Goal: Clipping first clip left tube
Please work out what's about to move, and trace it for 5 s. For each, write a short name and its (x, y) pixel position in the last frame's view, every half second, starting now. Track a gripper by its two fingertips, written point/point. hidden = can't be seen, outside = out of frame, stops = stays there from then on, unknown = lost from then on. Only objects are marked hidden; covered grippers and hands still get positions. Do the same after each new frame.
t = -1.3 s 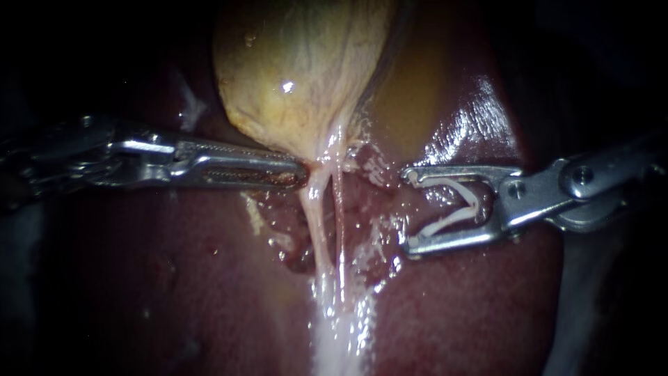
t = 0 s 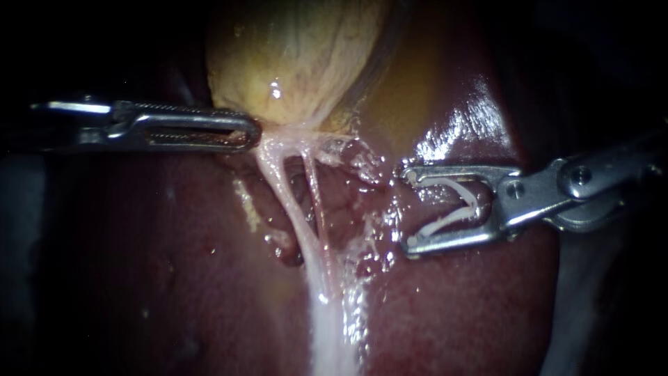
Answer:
white surgical clip: (447, 208) (427, 209) (391, 213) (351, 222) (338, 231) (320, 251) (312, 259) (302, 266) (297, 269) (296, 266) (296, 262)
left gripper: (260, 127)/(258, 138) (259, 129)/(257, 139) (261, 131)/(259, 140) (263, 132)/(261, 141) (264, 133)/(262, 142) (265, 133)/(263, 142) (267, 133)/(265, 143) (270, 134)/(268, 143) stops
right gripper: (403, 173)/(405, 250) (383, 176)/(383, 252) (348, 182)/(344, 257) (315, 192)/(310, 262) (303, 202)/(298, 270) (285, 227)/(282, 292) (275, 238)/(274, 299) (264, 249)/(265, 306) (256, 256)/(260, 307) (255, 259)/(258, 292) (255, 262)/(255, 275)

